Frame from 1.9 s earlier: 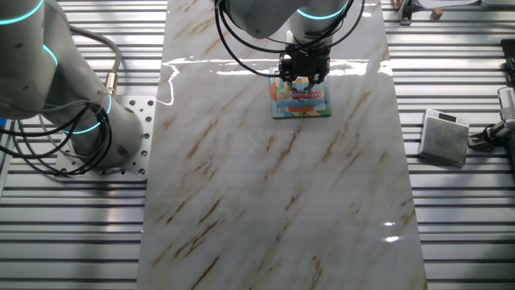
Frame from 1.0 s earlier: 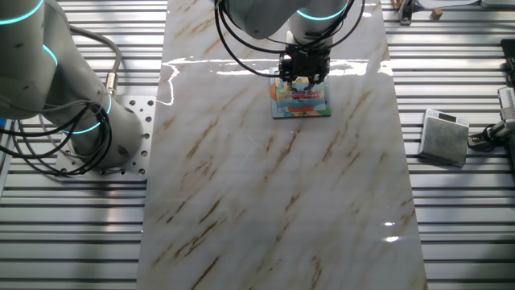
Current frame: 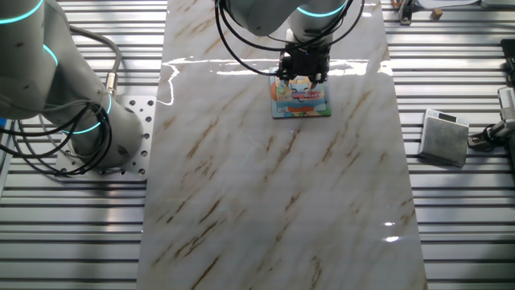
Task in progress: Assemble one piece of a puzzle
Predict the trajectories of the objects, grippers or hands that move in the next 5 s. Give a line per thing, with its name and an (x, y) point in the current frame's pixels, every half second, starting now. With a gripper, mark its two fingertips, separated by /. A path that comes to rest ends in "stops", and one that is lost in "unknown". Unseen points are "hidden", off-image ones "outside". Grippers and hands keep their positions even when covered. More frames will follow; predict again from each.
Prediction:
gripper: (289, 84)/(311, 86) (293, 89)/(308, 90) (296, 93)/(308, 94) (304, 95)/(304, 95) (305, 98)/(305, 98) (305, 102)/(305, 102) stops

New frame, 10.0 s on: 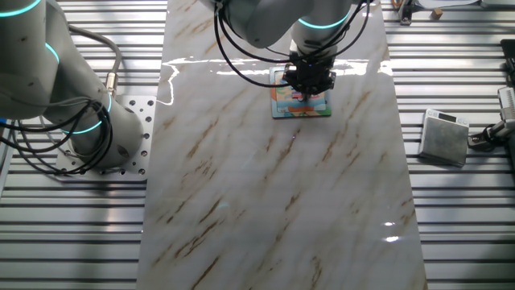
gripper: (306, 96)/(306, 96) (306, 96)/(306, 96) (305, 96)/(305, 96) (305, 94)/(305, 94) (304, 93)/(304, 93) (301, 91)/(301, 91) stops

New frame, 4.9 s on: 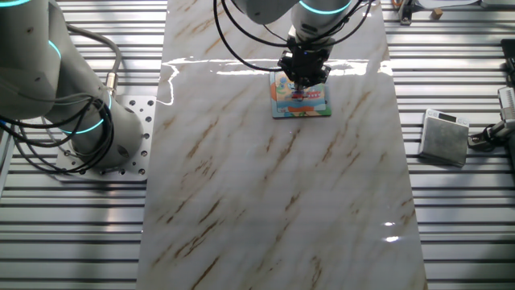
gripper: (299, 88)/(299, 88) (299, 85)/(299, 85) (299, 87)/(299, 87) (299, 87)/(299, 87) (298, 87)/(298, 87) (298, 90)/(298, 90) (297, 92)/(297, 92) (298, 94)/(298, 94) (297, 98)/(297, 98) (296, 101)/(296, 101) (296, 103)/(296, 103)

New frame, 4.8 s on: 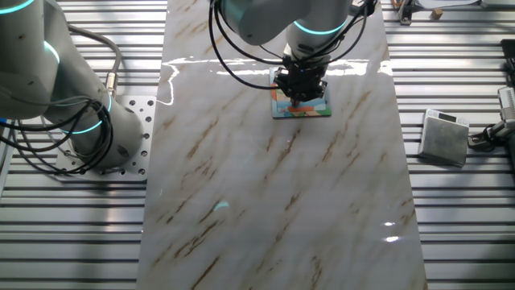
gripper: (296, 103)/(296, 103) (296, 103)/(296, 103) (296, 102)/(296, 102) (297, 98)/(297, 98) (298, 98)/(298, 98) (299, 96)/(299, 96) (308, 99)/(308, 99) (314, 110)/(314, 110) (312, 113)/(312, 113) (314, 116)/(314, 116) (329, 147)/(329, 147)

